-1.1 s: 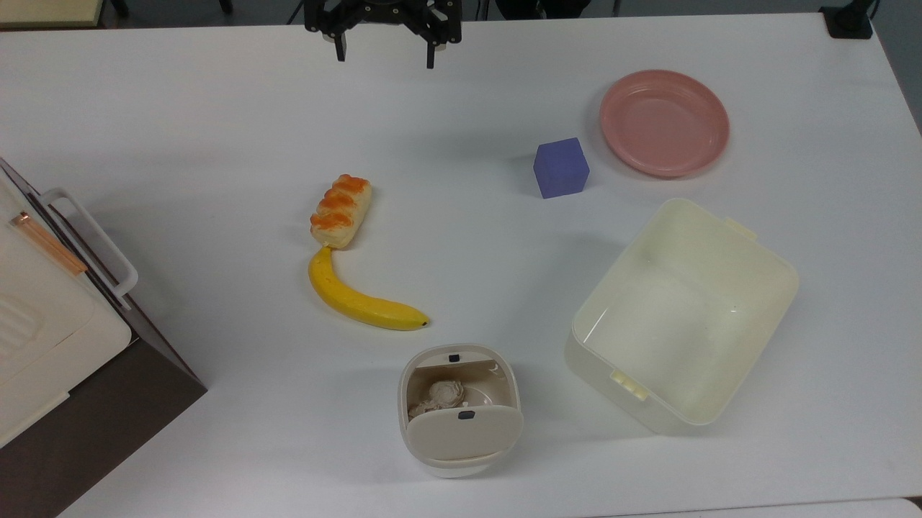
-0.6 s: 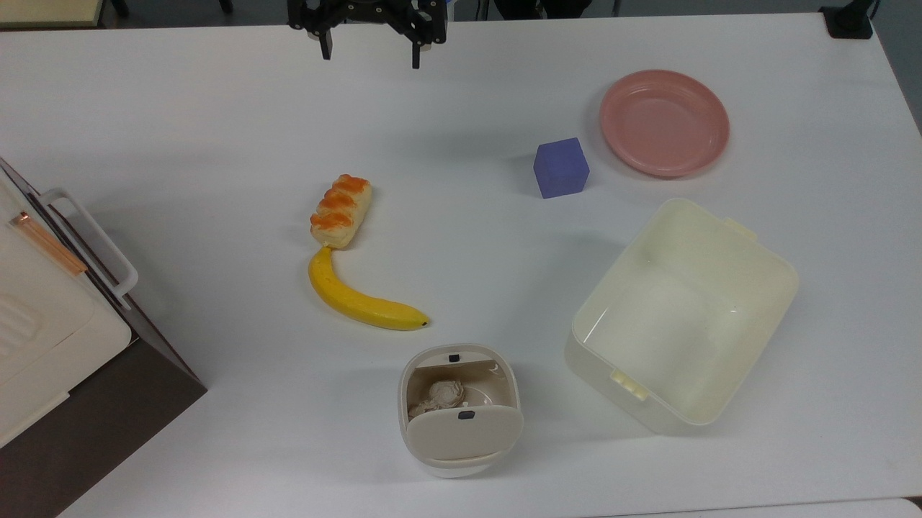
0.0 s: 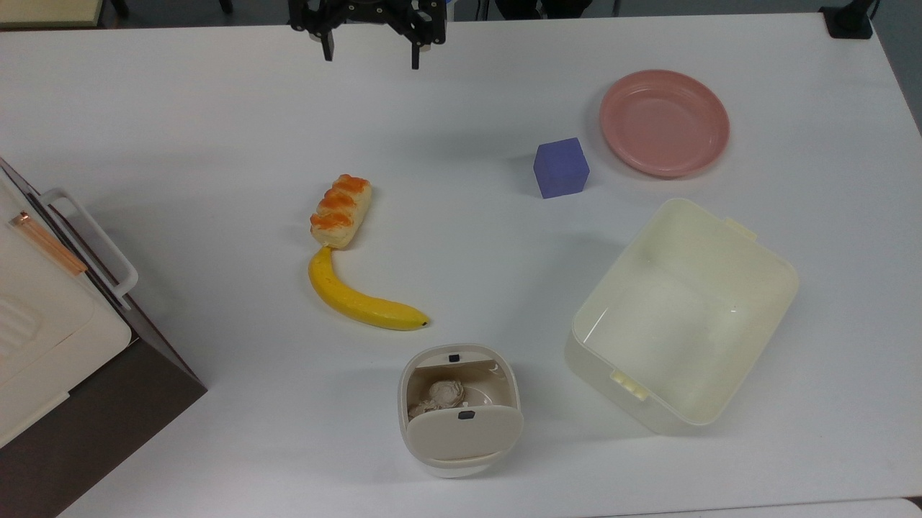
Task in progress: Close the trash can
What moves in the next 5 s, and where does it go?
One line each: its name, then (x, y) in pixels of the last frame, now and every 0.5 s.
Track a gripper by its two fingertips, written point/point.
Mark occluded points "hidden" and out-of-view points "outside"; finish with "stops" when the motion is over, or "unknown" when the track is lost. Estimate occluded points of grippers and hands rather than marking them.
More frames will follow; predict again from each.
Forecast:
gripper: (333, 56)/(411, 64) (419, 126)/(424, 125) (446, 319)/(447, 319) (414, 399)/(415, 399) (460, 418)/(461, 418) (457, 410)/(457, 410) (478, 437)/(479, 437) (482, 424)/(483, 424) (456, 420)/(457, 420) (447, 412)/(448, 412) (449, 395)/(450, 395)

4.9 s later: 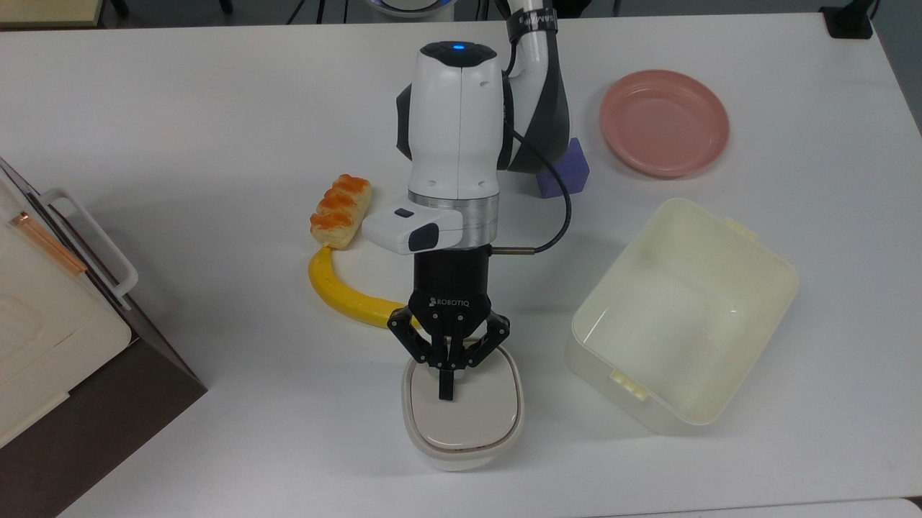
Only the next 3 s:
small white trash can: (462, 406) (467, 399) (470, 393) stops
gripper: (447, 397)/(448, 398) (452, 390)/(452, 390) (463, 374)/(463, 374) (468, 361)/(469, 361) (477, 348)/(478, 348) (478, 348)/(479, 348) (447, 245)/(456, 245)

